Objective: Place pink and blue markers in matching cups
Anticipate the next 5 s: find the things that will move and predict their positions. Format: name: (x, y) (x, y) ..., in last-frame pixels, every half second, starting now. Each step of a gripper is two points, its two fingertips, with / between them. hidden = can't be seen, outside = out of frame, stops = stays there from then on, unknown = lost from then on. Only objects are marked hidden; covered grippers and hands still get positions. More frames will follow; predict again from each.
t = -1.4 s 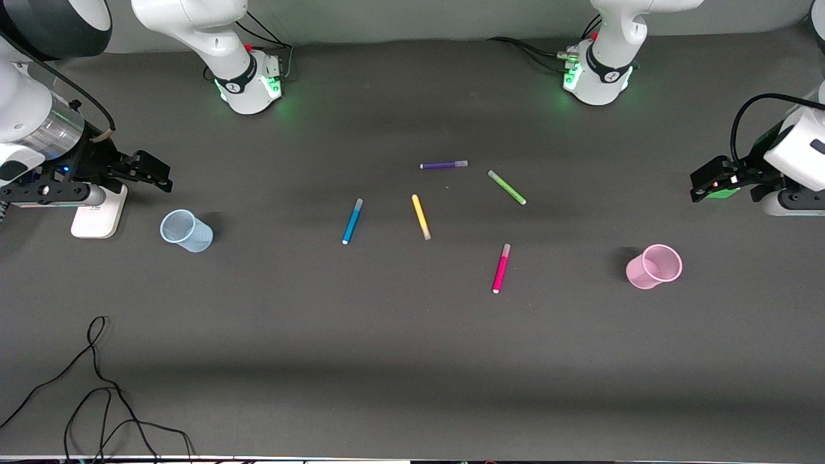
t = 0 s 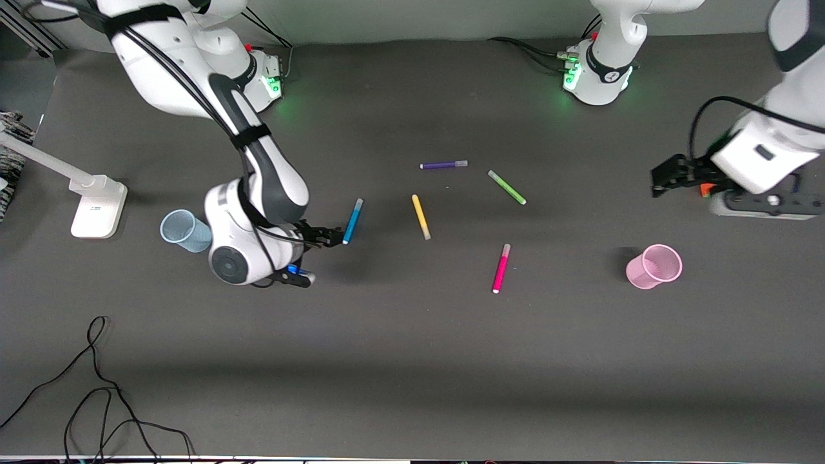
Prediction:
blue marker: (352, 220) (352, 220) (352, 220) (335, 223) (252, 235) (186, 240) (153, 228) (168, 231) (177, 234) stops
pink marker: (501, 268) (501, 268) (501, 268) (501, 268) (501, 268) (501, 268) (501, 268) (505, 270) (533, 279) (605, 268) (684, 246)
robot's left gripper: (655, 193)/(707, 196) (564, 199)/(612, 203) (541, 206)/(587, 209) (507, 228)/(546, 233) (495, 244)/(530, 250) (491, 248)/(523, 254) (494, 253)/(515, 257) (501, 255)/(507, 256) (509, 264)/(515, 264) (611, 253)/(619, 253) (679, 227)/(687, 227)
robot's right gripper: (306, 222)/(338, 230) (326, 229)/(355, 238) (338, 231)/(354, 236) (341, 235)/(346, 237) (250, 250)/(256, 252) (178, 256)/(186, 256) (144, 241)/(151, 240) (160, 244)/(167, 244) (160, 243)/(180, 241) (137, 243)/(176, 239) (110, 245)/(154, 240)

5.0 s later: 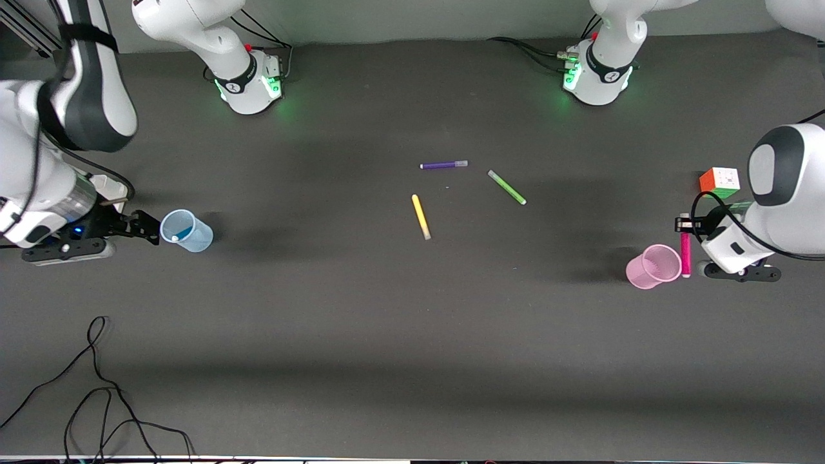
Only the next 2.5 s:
pink marker: (686, 246) (673, 245) (667, 245) (661, 253) (657, 260) (657, 259)
robot's left gripper: (679, 227)/(687, 228) (666, 226)/(673, 227) (663, 229)/(671, 230) (658, 229)/(677, 231) (686, 237)/(731, 243) (713, 214)/(766, 220)
robot's right gripper: (112, 247)/(156, 242) (100, 210)/(146, 205) (109, 190)/(157, 182) (103, 191)/(151, 185) stops

